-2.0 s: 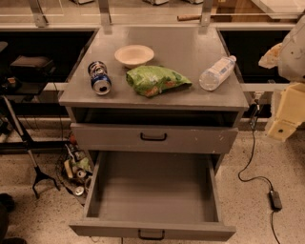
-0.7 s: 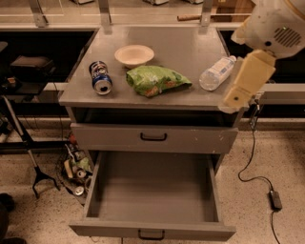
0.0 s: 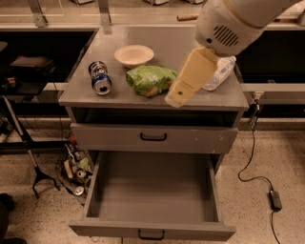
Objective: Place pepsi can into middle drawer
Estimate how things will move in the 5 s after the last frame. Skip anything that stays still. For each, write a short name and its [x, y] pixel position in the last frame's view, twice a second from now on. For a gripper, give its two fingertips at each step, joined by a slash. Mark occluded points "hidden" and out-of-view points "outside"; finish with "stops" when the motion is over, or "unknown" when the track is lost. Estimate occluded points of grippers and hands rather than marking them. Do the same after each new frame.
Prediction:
robot gripper with yellow fingers: [173, 103]/[194, 44] [170, 100]/[193, 42] [146, 96]/[170, 41] [113, 91]/[137, 38] [79, 87]/[103, 36] [69, 87]/[117, 45] [58, 88]/[131, 54] [46, 78]/[123, 57] [39, 70]/[113, 56] [44, 71]/[115, 57] [48, 72]/[117, 57]

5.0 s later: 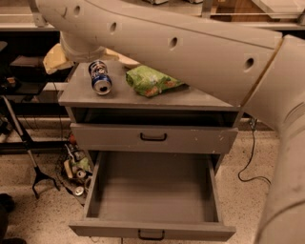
blue pepsi can: [100, 78] [100, 78] [100, 78] [100, 78] [100, 78] [100, 78] [100, 78] [101, 77] [107, 75] [115, 72] [119, 74]
robot gripper with yellow fingers: [48, 72]/[117, 57] [50, 76]/[114, 60] [48, 79]/[111, 62] [47, 80]/[108, 63] [53, 81]/[109, 65] [63, 83]/[110, 67] [76, 85]/[110, 71] [87, 83]/[111, 73] [95, 80]/[117, 70] [102, 76]/[125, 66] [106, 79]/[129, 67]

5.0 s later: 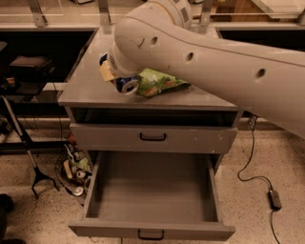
blue pepsi can: [119, 74] [119, 83] [117, 91] [115, 98] [112, 108] [111, 121] [112, 141] [109, 152] [107, 160] [104, 167] [106, 171]
robot gripper with yellow fingers: [106, 79]/[129, 67] [105, 89]/[128, 76] [104, 98]/[125, 84] [102, 107]/[121, 92] [101, 118]/[119, 102] [100, 131]/[117, 115] [103, 152]/[117, 136] [100, 163]/[114, 148] [98, 170]/[112, 155] [96, 177]/[110, 162] [98, 181]/[111, 166]

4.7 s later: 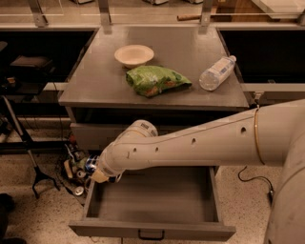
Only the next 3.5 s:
blue pepsi can: [103, 169] [108, 171] [112, 173] [116, 177] [122, 183] [127, 188] [130, 192] [131, 197]
robot gripper with yellow fingers: [95, 180]/[109, 165] [100, 181]/[112, 167] [104, 183]/[116, 169] [109, 186]/[121, 172] [115, 191]/[126, 178] [120, 196]/[131, 183] [122, 199]/[134, 187] [122, 204]/[138, 189]

